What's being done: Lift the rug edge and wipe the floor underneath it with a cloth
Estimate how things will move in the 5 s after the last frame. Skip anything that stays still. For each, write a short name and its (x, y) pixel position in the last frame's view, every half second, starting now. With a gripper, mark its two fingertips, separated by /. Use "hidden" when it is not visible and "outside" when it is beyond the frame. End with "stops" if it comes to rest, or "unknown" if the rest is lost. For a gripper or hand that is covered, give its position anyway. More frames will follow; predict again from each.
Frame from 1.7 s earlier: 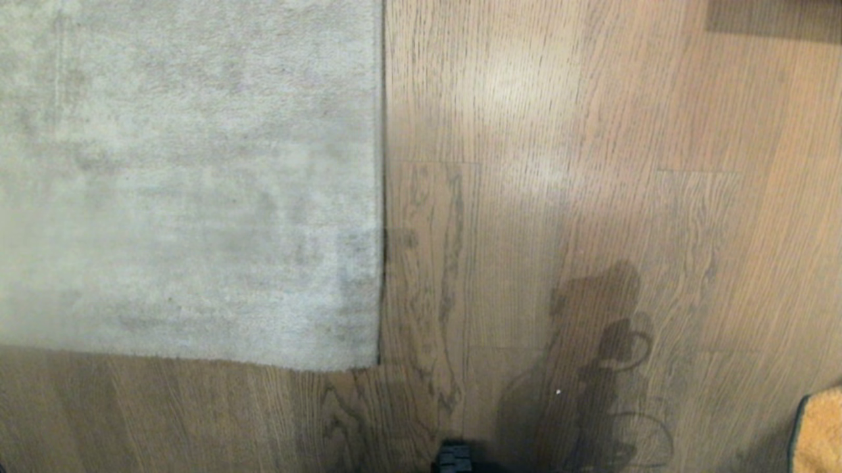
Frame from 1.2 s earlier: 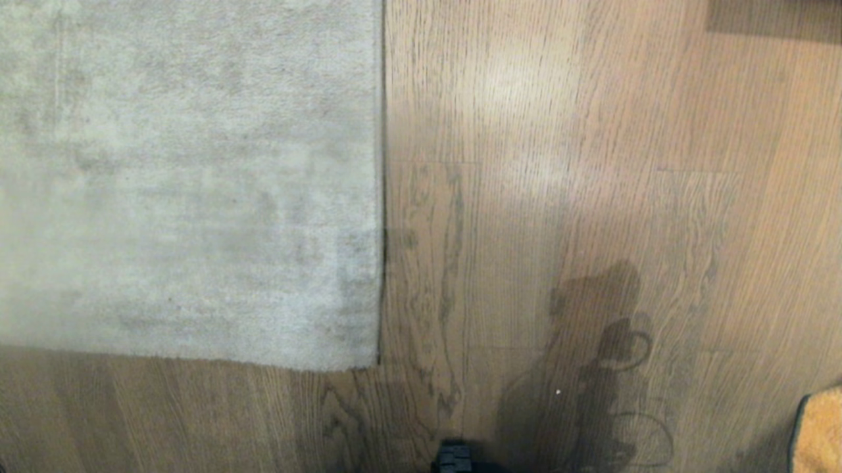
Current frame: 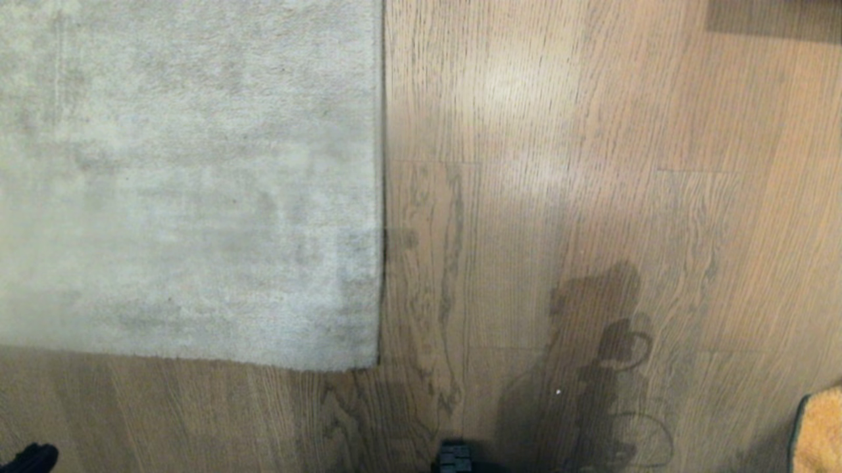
robot's left gripper: (59, 446)/(61, 447) (159, 378)/(161, 379) (272, 342)/(273, 343) (375, 300)/(377, 301) (403, 305)/(428, 318) (386, 288)/(437, 310) (366, 287)/(424, 318) (338, 284)/(396, 323) (331, 274)/(388, 313) (325, 265)/(377, 307) (324, 251)/(372, 295)

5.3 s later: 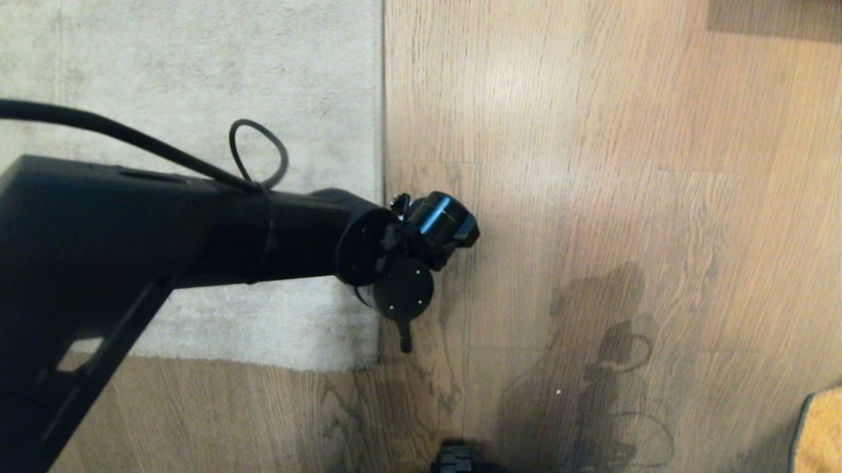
light grey rug: (191, 179) (191, 179) (191, 179) (191, 179) (191, 179) (190, 180) (186, 183) (173, 181) (159, 172) (158, 168) (165, 169)
robot's left gripper: (332, 244)/(381, 286) (336, 231)/(384, 272) (334, 229)/(382, 271) (346, 228)/(396, 268) (347, 232)/(394, 272) (336, 232)/(383, 272) (304, 231)/(354, 274) (240, 226)/(302, 274) (170, 242)/(246, 295) (163, 289)/(238, 336) (175, 292)/(249, 333)

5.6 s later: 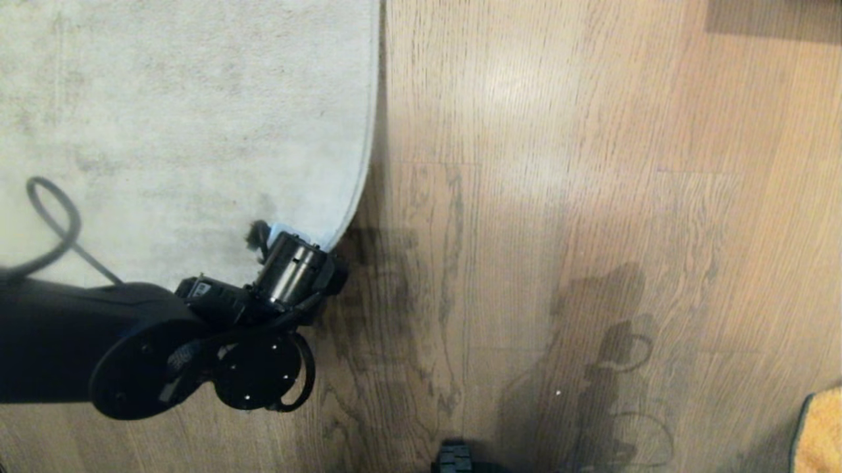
light grey rug: (174, 169) (174, 169) (173, 169) (171, 168) (162, 166) (142, 166) (128, 168) (128, 168) (131, 167) (134, 167) (139, 160)
robot's left gripper: (205, 278)/(282, 302) (226, 284)/(276, 300) (257, 295)/(270, 300) (253, 292)/(267, 296) (230, 291)/(245, 295) (158, 324)/(175, 330) (125, 334)/(144, 341) (117, 357)/(134, 367) (61, 329)/(75, 342) (86, 290)/(99, 302) (117, 230)/(130, 242)

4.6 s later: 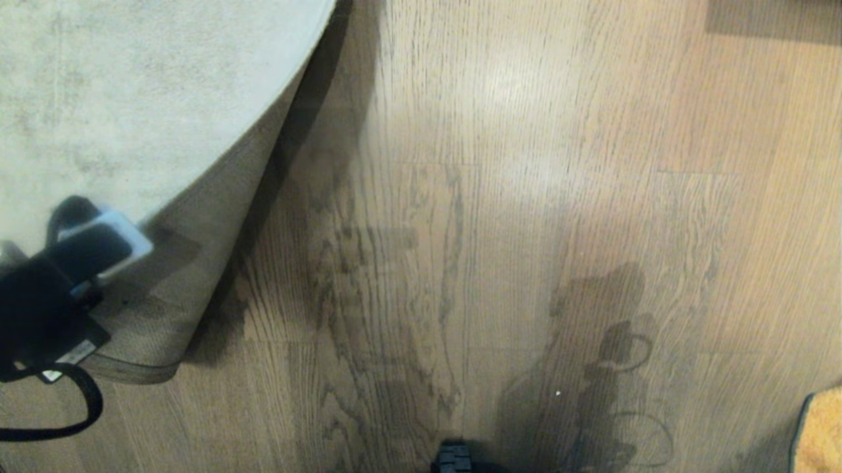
light grey rug: (134, 167) (141, 159) (147, 151) (148, 147) (148, 148) (150, 153) (153, 158) (155, 164) (161, 170) (168, 177) (179, 177)
robot's left gripper: (96, 280)/(108, 292) (121, 221)/(134, 232) (118, 190)/(131, 202) (110, 176)/(125, 188) (111, 182)/(125, 193) (109, 190)/(124, 201) (110, 202)/(120, 210) (107, 206)/(117, 214) (102, 208)/(112, 216) (91, 213)/(102, 221) (124, 218)/(134, 226)

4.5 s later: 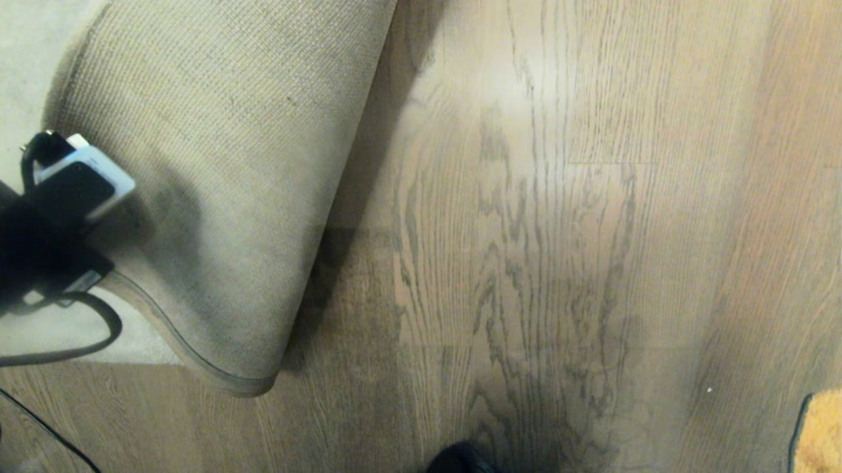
light grey rug: (168, 177) (180, 177) (201, 169) (217, 163) (217, 160) (213, 160) stops
orange and grey cloth: (822, 436) (822, 436) (822, 436) (822, 436) (822, 436) (822, 436) (824, 434) (821, 411) (758, 364) (648, 397) (578, 358)
robot's left gripper: (91, 214)/(102, 222) (130, 218)/(139, 226) (233, 207)/(240, 214) (276, 179)/(282, 187) (275, 148)/(281, 157) (260, 143)/(266, 151) (259, 146)/(265, 155) (261, 156)/(267, 164) (255, 156)/(262, 164) (253, 160)/(259, 167) (256, 165)/(262, 172)
robot's right gripper: outside outside outside outside outside outside outside outside (773, 376)/(776, 371) (660, 415)/(661, 409) (577, 364)/(579, 359)

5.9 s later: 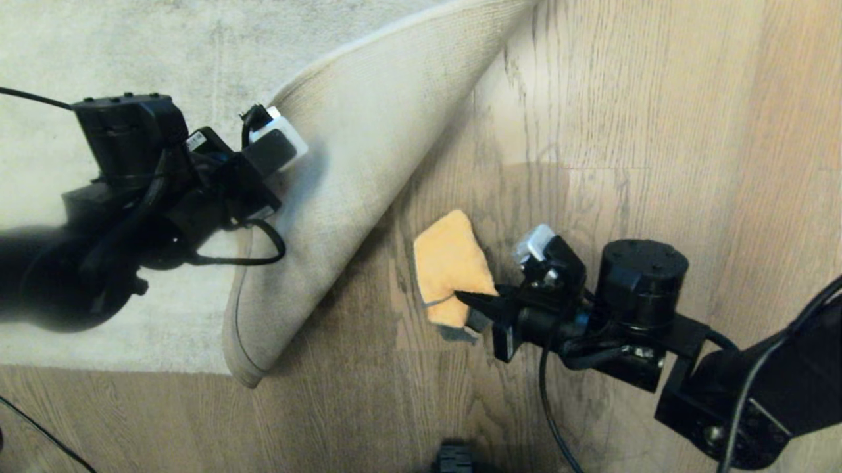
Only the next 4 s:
orange and grey cloth: (454, 276) (430, 294) (405, 311) (435, 290) (475, 254) (460, 277) (424, 323) (386, 311) (403, 263)
robot's right gripper: (459, 285)/(462, 281) (424, 298)/(428, 295) (409, 323)/(413, 321) (452, 295)/(456, 293) (493, 254)/(497, 253) (506, 247)/(510, 245) (428, 335)/(432, 332) (376, 326)/(380, 324) (422, 268)/(425, 266)

